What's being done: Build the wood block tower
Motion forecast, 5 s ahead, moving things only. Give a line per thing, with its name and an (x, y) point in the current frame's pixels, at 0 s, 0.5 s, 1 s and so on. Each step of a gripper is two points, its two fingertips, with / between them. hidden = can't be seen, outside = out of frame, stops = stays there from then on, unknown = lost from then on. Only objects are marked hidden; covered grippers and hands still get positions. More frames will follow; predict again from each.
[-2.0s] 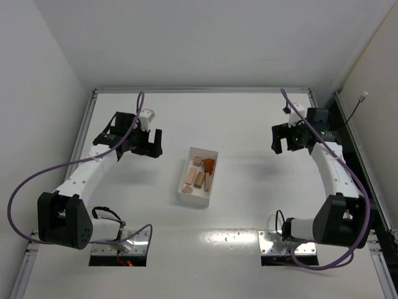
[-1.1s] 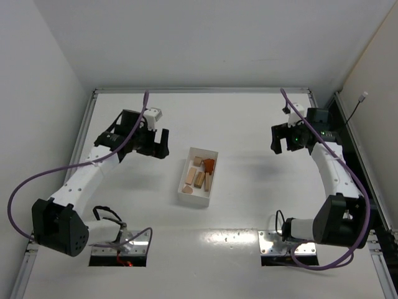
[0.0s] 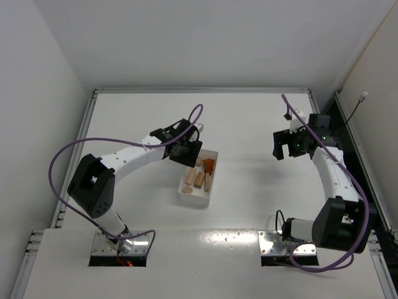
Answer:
white plastic bin: (198, 176) (197, 160) (196, 143) (180, 130) (181, 131) (183, 134) (178, 136) (175, 139) (173, 136) (170, 132) (166, 128)
flat wooden plank: (191, 176) (189, 159) (188, 143) hidden hidden hidden hidden hidden hidden hidden (192, 171)
flat wooden plank: (207, 181) (205, 168) (203, 154) hidden hidden hidden hidden hidden hidden hidden hidden
wooden cylinder: (200, 179) (198, 165) (197, 151) hidden hidden hidden hidden hidden hidden hidden (204, 164)
wooden cube with letter H: (198, 161) hidden hidden hidden hidden hidden hidden hidden hidden hidden (203, 153)
small wooden cube: (187, 189) (186, 172) (184, 155) hidden hidden hidden hidden hidden (211, 167) stops
red-brown triangular block: (208, 163) (207, 148) (206, 133) hidden hidden hidden hidden hidden hidden hidden (209, 150)
red-brown arch block: (210, 167) (208, 151) (206, 136) hidden (182, 141) hidden hidden hidden hidden hidden (193, 123)
robot's left gripper: (185, 162)/(194, 165) (182, 171)/(184, 172) (184, 142)/(184, 142) (166, 128)/(166, 128) (185, 126)/(185, 126) (190, 129)/(190, 129) (184, 132)/(184, 132) (181, 134)/(181, 134) (179, 136)/(179, 136) (176, 133)/(176, 133) (168, 122)/(168, 122)

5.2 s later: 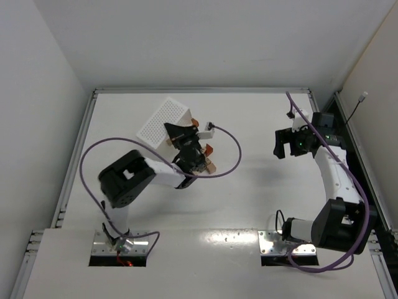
white plastic bin: (165, 126) (164, 122) (163, 118) (149, 112) (166, 116) (147, 124) (119, 117) (109, 116) (109, 119) stops
red-brown arch block: (193, 123) hidden hidden (190, 148) stops
robot's left gripper: (167, 124)/(167, 124) (170, 132)/(170, 132) (168, 112)/(168, 112) (152, 107)/(152, 107) (159, 110)/(159, 110) (138, 124)/(138, 124) (112, 114)/(112, 114) (94, 110)/(94, 110) (102, 121)/(103, 121) (89, 119)/(102, 119) (77, 76)/(97, 77)
robot's right gripper: (274, 152)/(293, 146) (274, 150)/(293, 145) (273, 150)/(292, 145) (272, 148)/(291, 143) (271, 145)/(289, 140) (270, 144)/(287, 140) (265, 140)/(279, 135) (264, 142)/(277, 136) (263, 144)/(275, 137) (262, 144)/(274, 138) (256, 145)/(267, 137)

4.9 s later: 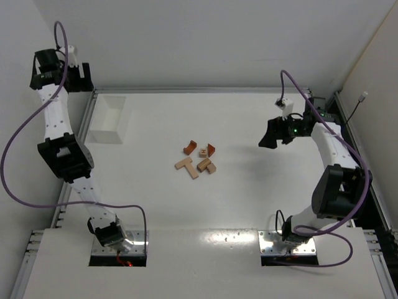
flat wooden plank: (192, 171) (192, 171) (192, 171) (192, 171) (192, 171) (192, 171) (192, 171) (192, 171) (192, 172) (193, 178) (193, 186)
flat wooden plank: (183, 163) (183, 163) (183, 163) (183, 163) (183, 163) (183, 163) (183, 163) (183, 163) (183, 164) (181, 171) (177, 182)
wooden cylinder: (204, 164) (204, 164) (204, 164) (204, 164) (204, 164) (204, 164) (204, 164) (204, 164) (204, 164) (205, 168) (206, 173)
small wooden cube: (211, 168) (211, 168) (211, 168) (211, 168) (211, 168) (211, 168) (211, 168) (211, 168) (211, 168) (213, 171) (216, 177)
red-brown triangular block: (211, 150) (211, 150) (211, 150) (211, 150) (211, 150) (211, 150) (211, 150) (211, 150) (212, 153) (215, 160) (218, 170)
red-brown arch block: (190, 148) (190, 148) (190, 148) (190, 148) (190, 148) (190, 148) (190, 148) (189, 150) (185, 155) (181, 164) (178, 174)
robot's left gripper: (76, 87)/(94, 86) (142, 118)/(158, 126) (173, 133)/(176, 134) (191, 141)/(191, 141) (194, 137)/(194, 137) (199, 143)/(199, 143) (202, 138)/(202, 138) (201, 143)/(201, 143) (200, 148)/(200, 148) (196, 170)/(196, 170) (200, 178)/(200, 178)
robot's right gripper: (259, 144)/(270, 138) (235, 150)/(246, 137) (232, 140)/(245, 133) (221, 138)/(221, 138) (205, 137)/(205, 137) (201, 134)/(201, 134) (202, 137)/(202, 137) (203, 137)/(203, 137) (206, 151)/(206, 151) (206, 156)/(206, 156) (207, 166)/(207, 166)

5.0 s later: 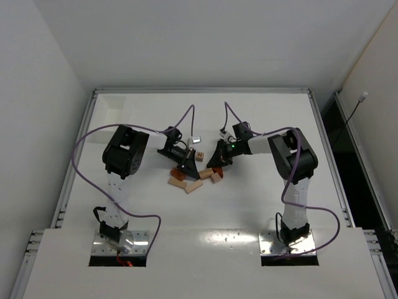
flat wooden plank: (193, 186) (192, 189) (192, 189) (192, 189) (192, 189) (192, 189) hidden hidden (141, 143) (124, 137) (125, 138)
robot's left gripper: (200, 178)/(200, 178) (197, 183)/(197, 183) (195, 176)/(196, 177) (191, 163)/(197, 169) (184, 181)/(188, 189) (188, 186)/(191, 194) (195, 187)/(195, 190) (174, 155)/(177, 157) (135, 139)/(138, 139) (124, 137)/(128, 137) (126, 138)/(129, 138)
robot's right gripper: (207, 167)/(207, 167) (210, 171)/(210, 171) (211, 164)/(213, 164) (225, 138)/(238, 132) (251, 143)/(266, 138) (258, 146)/(274, 141) (262, 148)/(277, 144) (225, 159)/(232, 149) (180, 196)/(179, 187) (178, 205)/(182, 200) (175, 194)/(181, 187)

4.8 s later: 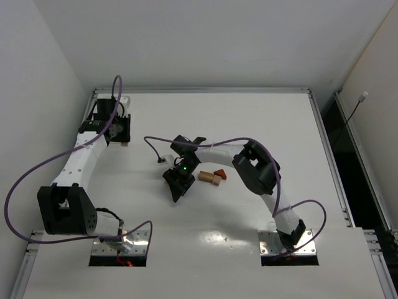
flat wooden plank: (124, 138) (125, 138) (125, 138) (129, 135) (133, 133) (171, 135) (186, 143) (194, 149) (203, 162) (208, 179) (200, 165)
flat wooden plank: (172, 186) (171, 185) (168, 188) (177, 175) (186, 161) (217, 149) (213, 146) (231, 144) (258, 133) (260, 133) (242, 141)
wooden cylinder: (206, 176) (206, 176) (206, 176) (206, 176) (206, 176) (206, 176) (206, 176) (206, 176) (206, 176) (209, 189) (210, 193)
wooden cube with letter H: hidden hidden (200, 156) hidden hidden (200, 156) (200, 156) (200, 156) (211, 165) (222, 179) (224, 181)
small wooden cube: (216, 180) (216, 180) (216, 180) (216, 180) (216, 180) (216, 180) (216, 180) (216, 180) (216, 180) (221, 188) (222, 189)
red-brown triangular block: (220, 174) (220, 174) hidden hidden (220, 174) (220, 174) (220, 174) (220, 174) (220, 174) (230, 182) (233, 184)
red-brown arch block: hidden (176, 178) hidden hidden (169, 171) stops
robot's left gripper: (125, 137)/(129, 138) (126, 138)/(129, 138) (126, 138)/(129, 138) (125, 137)/(128, 137) (132, 134)/(136, 134) (174, 136)/(177, 137) (185, 145)/(188, 145) (194, 149)/(197, 150) (203, 162)/(205, 164) (210, 184)/(211, 186) (202, 170)/(204, 173)
robot's right gripper: (175, 201)/(181, 195) (175, 189)/(182, 180) (168, 198)/(174, 188) (170, 185)/(172, 182) (187, 170)/(189, 167) (219, 150)/(222, 148) (212, 146)/(215, 144) (225, 149)/(227, 148) (260, 132)/(263, 132) (258, 135)/(261, 135) (241, 140)/(244, 140)

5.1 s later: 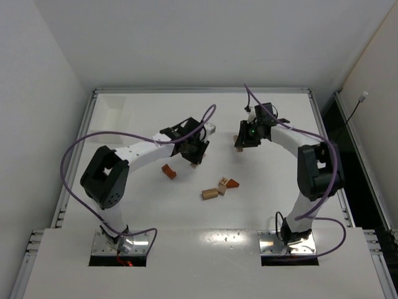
flat wooden plank: (198, 160) (196, 158) (201, 153) (204, 154) stops
flat wooden plank: (238, 143) (225, 153) (216, 154) (214, 154) stops
robot's left gripper: (198, 161)/(201, 163) (196, 158)/(199, 159) (202, 154)/(205, 154) (204, 155)/(207, 155) (201, 154)/(208, 154) (198, 146)/(203, 147) (193, 148)/(193, 148) (195, 157)/(197, 158) (195, 156)/(199, 157) stops
robot's right gripper: (236, 145)/(239, 146) (223, 155)/(225, 156) (214, 157)/(217, 158) (211, 156)/(214, 157) (210, 156)/(216, 157) (211, 144)/(216, 145) (225, 151)/(230, 150) (227, 157)/(232, 157) (224, 159)/(231, 158) (220, 157)/(228, 156) (217, 157)/(225, 156)

